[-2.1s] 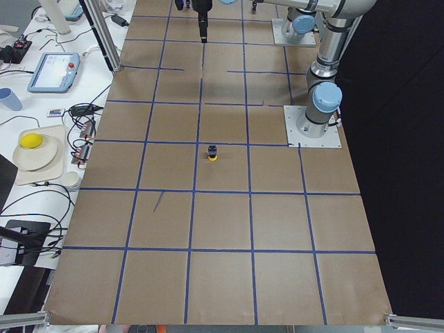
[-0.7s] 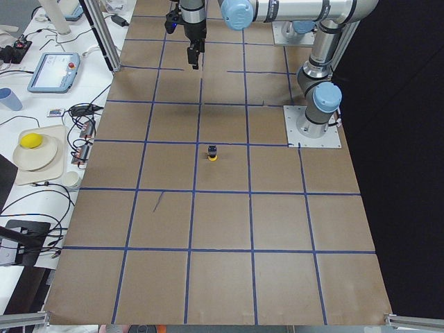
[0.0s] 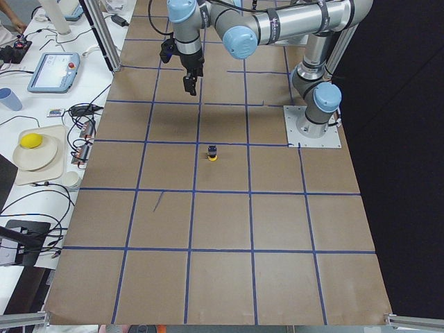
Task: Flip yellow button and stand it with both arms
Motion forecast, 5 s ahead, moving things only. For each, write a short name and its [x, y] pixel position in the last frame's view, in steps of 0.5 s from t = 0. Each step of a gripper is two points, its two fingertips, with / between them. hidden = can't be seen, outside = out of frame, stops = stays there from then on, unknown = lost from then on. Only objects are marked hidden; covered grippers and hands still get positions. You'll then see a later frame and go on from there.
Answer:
yellow push button with black body: [212, 153] [212, 153] [212, 153] [212, 153] [212, 153] [213, 142] [214, 98] [215, 54] [216, 17] hidden hidden
robot's left gripper: [195, 96]/[201, 78] [198, 125]/[198, 107] [208, 155]/[206, 138] [213, 160]/[210, 145] [215, 157]/[213, 143] [214, 155]/[214, 148] [209, 142]/[209, 136] [210, 84]/[210, 77] [215, 24]/[216, 16] outside outside

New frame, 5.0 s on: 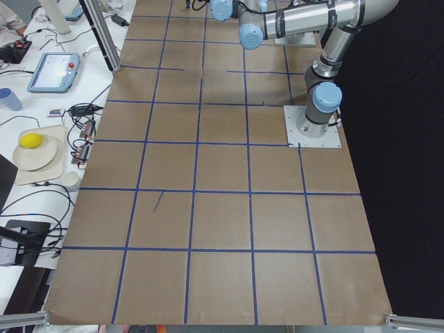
robot's left gripper: outside outside outside outside outside outside outside outside outside outside [203, 24]/[203, 7]

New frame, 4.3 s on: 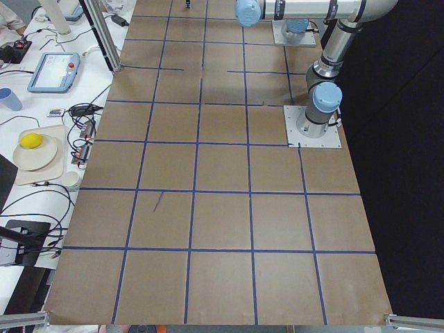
robot's left gripper: outside [205, 15]/outside [199, 37]/[199, 23] [199, 39]/[200, 27] [197, 40]/[198, 27] [194, 45]/[196, 32] [195, 46]/[198, 33] [197, 45]/[199, 32] [200, 44]/[202, 31] [205, 43]/[206, 30] [205, 43]/[207, 30]
robot's right gripper: outside outside outside outside outside outside outside outside [211, 0]/outside [212, 3]/outside [212, 4]/outside

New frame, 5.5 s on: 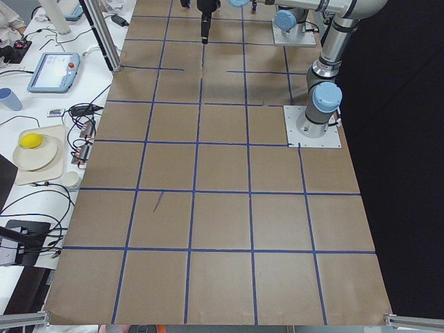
robot's right gripper: [211, 5]/[214, 2] [211, 5]/[215, 2] [211, 6]/[216, 0] [212, 9]/[218, 1] [211, 8]/outside [213, 2]/outside outside outside outside outside outside

